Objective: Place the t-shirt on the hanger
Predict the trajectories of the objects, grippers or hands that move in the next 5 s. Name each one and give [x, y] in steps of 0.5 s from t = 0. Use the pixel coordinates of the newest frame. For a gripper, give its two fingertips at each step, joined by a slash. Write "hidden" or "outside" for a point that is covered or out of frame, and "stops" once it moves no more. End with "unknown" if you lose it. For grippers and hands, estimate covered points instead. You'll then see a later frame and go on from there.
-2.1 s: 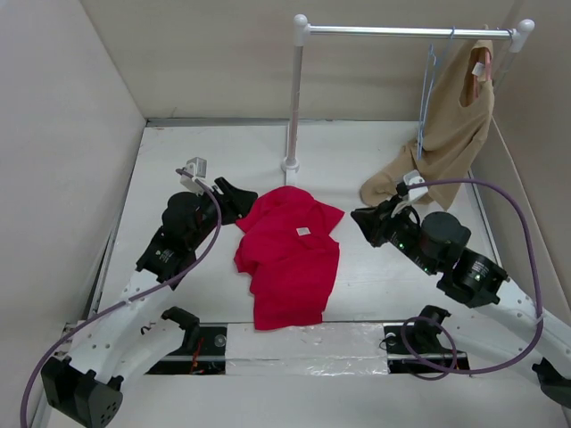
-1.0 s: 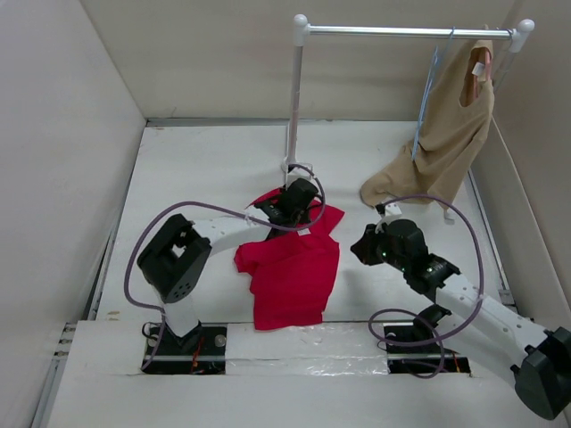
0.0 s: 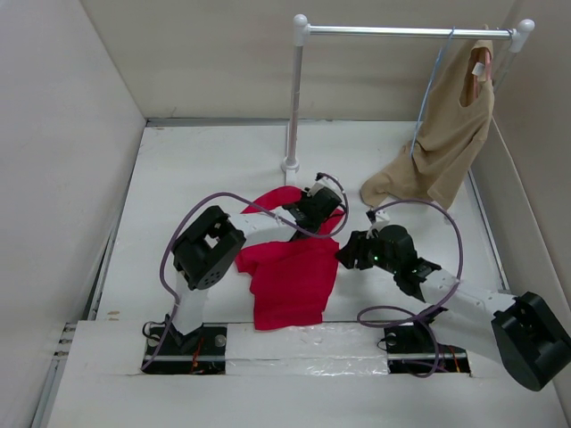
red t-shirt: [289, 255] [289, 255] [289, 255] [277, 237] [262, 215] [262, 232] [266, 253] [266, 253] [267, 252] stops
robot's left gripper: [301, 211]/[306, 213] [303, 207]/[305, 208] [303, 205]/[305, 206] [245, 156]/[247, 155] [194, 93]/[196, 93] [276, 217]/[278, 216] [276, 224]/[278, 224] [271, 229]/[272, 229] [270, 231]/[272, 231] [292, 226]/[293, 226] [296, 227]/[298, 227]
robot's right gripper: [334, 255]/[344, 253] [329, 255]/[341, 254] [329, 249]/[330, 249] [287, 213]/[287, 213] [289, 201]/[289, 201] [329, 290]/[331, 288] [315, 240]/[315, 240] [288, 240]/[296, 234] [289, 235]/[289, 235] [317, 216]/[317, 216] [326, 227]/[330, 225]

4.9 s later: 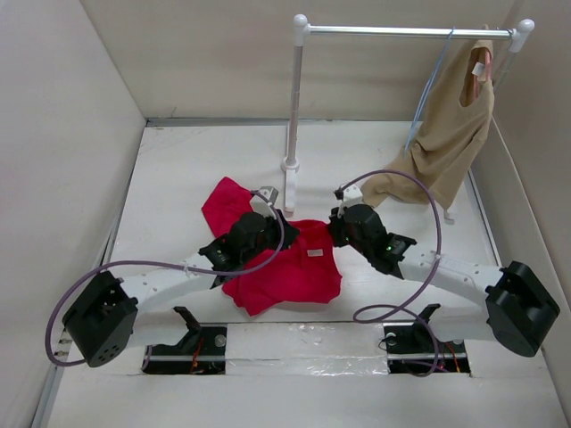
blue wire hanger: [426, 94] [426, 94] [426, 94] [426, 94] [428, 94] [434, 92] [423, 114] [361, 191] [368, 251] [358, 250] [324, 232]
robot's left gripper: [296, 229]/[298, 230] [299, 231]/[301, 232] [301, 231]/[303, 231] [299, 232]/[300, 232] [295, 235]/[297, 235] [294, 234]/[296, 234] [301, 215]/[303, 215] [292, 206]/[294, 206] [291, 198]/[293, 198] [293, 197]/[295, 197] [292, 193]/[294, 193]
robot's right gripper: [328, 226]/[328, 226] [341, 208]/[341, 208] [443, 101]/[443, 101] [423, 83]/[440, 85] [424, 88]/[428, 88] [433, 84]/[433, 84] [426, 115]/[426, 115] [371, 205]/[371, 205] [373, 255]/[373, 255] [368, 257]/[368, 257] [327, 234]/[327, 234]

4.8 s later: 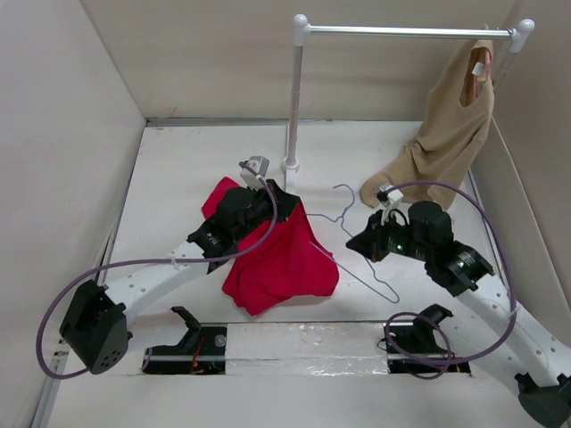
red t-shirt: [270, 246] [269, 242] [272, 225] [275, 209] [276, 212] [276, 212] [275, 214] [274, 216] [270, 213] [266, 205] [267, 208]
blue wire hanger: [344, 241] [294, 219] [295, 196] [296, 173] [295, 175] [291, 172] [284, 172] [280, 175] [275, 171] [270, 161] [272, 162]
robot's left gripper: [296, 196]/[298, 196] [292, 193]/[293, 194] [277, 193]/[279, 193] [266, 176]/[278, 176] [281, 155]/[301, 155] [304, 152]/[308, 152] [300, 160]/[302, 160] [293, 160]/[295, 159] [291, 161]/[292, 161] [281, 141]/[282, 140] [285, 130]/[287, 129]
robot's right gripper: [345, 244]/[345, 244] [298, 220]/[298, 220] [282, 205]/[282, 205] [306, 190]/[306, 190] [308, 193]/[308, 193] [298, 195]/[298, 195] [293, 205]/[302, 197] [320, 220]/[327, 215] [311, 233]/[311, 233] [306, 261]/[306, 261] [304, 264]/[304, 264]

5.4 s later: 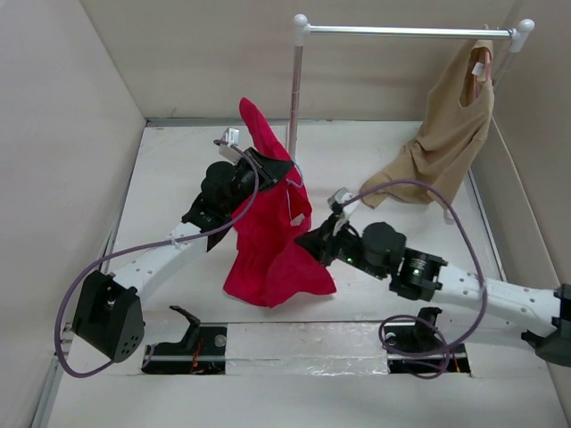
red t-shirt: [272, 221] [271, 231] [270, 235] [270, 235] [273, 237] [278, 240] [281, 243] [282, 243] [283, 241] [279, 229] [296, 220]
blue wire hanger: [277, 177] [277, 194] [277, 204] [277, 205] [286, 206] [300, 208] [302, 210] [305, 213] [308, 214] [315, 219] [338, 204]
robot's left gripper: [289, 162]/[291, 161] [289, 188]/[290, 187] [289, 193]/[291, 193] [289, 193]/[290, 192] [285, 193]/[291, 190] [263, 173]/[278, 164] [265, 147]/[282, 138] [267, 140]/[280, 134] [270, 131]/[271, 130] [245, 103]/[247, 102] [238, 100]/[240, 99]
robot's right gripper: [294, 240]/[294, 240] [291, 262]/[303, 251] [284, 244]/[288, 241] [282, 232]/[284, 231] [289, 231]/[289, 231] [304, 235]/[304, 235] [306, 237]/[306, 237] [307, 241]/[307, 241] [310, 241]/[310, 241] [319, 245]/[319, 245] [335, 239]/[335, 239]

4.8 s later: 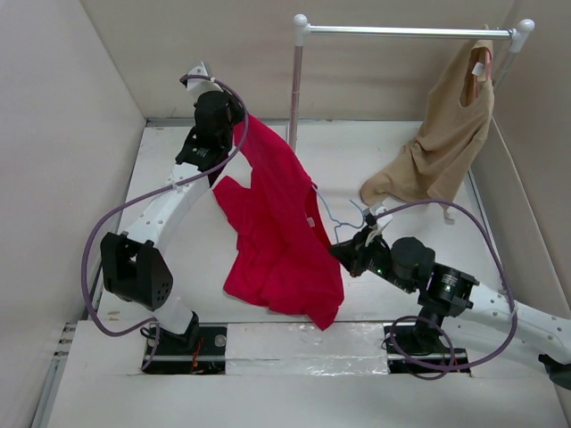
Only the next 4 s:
red t-shirt: [281, 229] [319, 207] [346, 210] [371, 189] [391, 169] [401, 160] [406, 159] stops
blue wire hanger: [324, 226] [359, 173] [381, 158] [412, 120] [437, 98] [454, 89] [456, 95] stops
robot's left gripper: [233, 98]/[236, 97] [245, 97]/[251, 94] [249, 147]/[251, 146] [238, 195]/[240, 195] [234, 214]/[237, 215] [234, 215]/[236, 215] [232, 214]/[238, 215] [222, 211]/[240, 213] [195, 196]/[215, 198]
robot's right gripper: [329, 247]/[329, 247] [370, 188]/[370, 188] [387, 154]/[387, 154] [425, 107]/[425, 107] [448, 78]/[448, 78] [454, 84]/[454, 84] [441, 96]/[460, 101] [426, 113]/[463, 113] [430, 233]/[463, 207]

